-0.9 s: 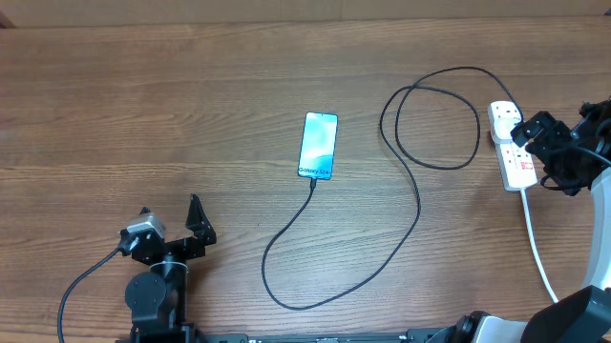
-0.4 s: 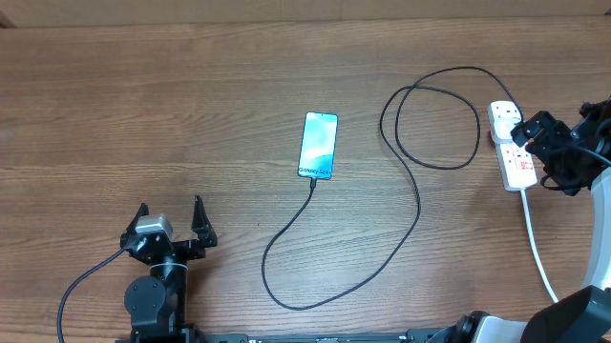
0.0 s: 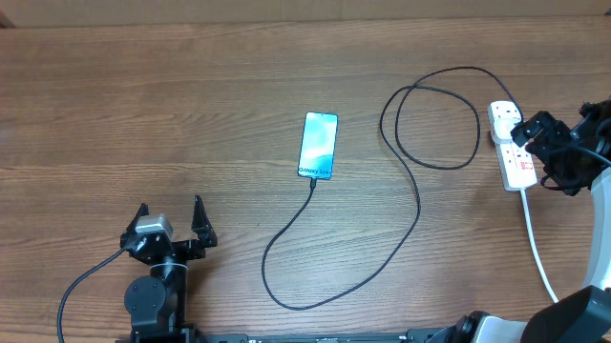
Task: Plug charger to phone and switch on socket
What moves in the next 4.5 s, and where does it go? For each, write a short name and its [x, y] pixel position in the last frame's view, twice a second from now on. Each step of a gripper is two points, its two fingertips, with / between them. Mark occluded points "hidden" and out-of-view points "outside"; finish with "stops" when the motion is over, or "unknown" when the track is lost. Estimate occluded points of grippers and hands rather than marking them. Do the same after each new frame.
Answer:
robot's right gripper: [514, 133]/[549, 166] [514, 133]/[549, 166] [516, 110]/[553, 140] [464, 86]/[512, 90] [448, 163]/[499, 161] [440, 192]/[487, 191] stops

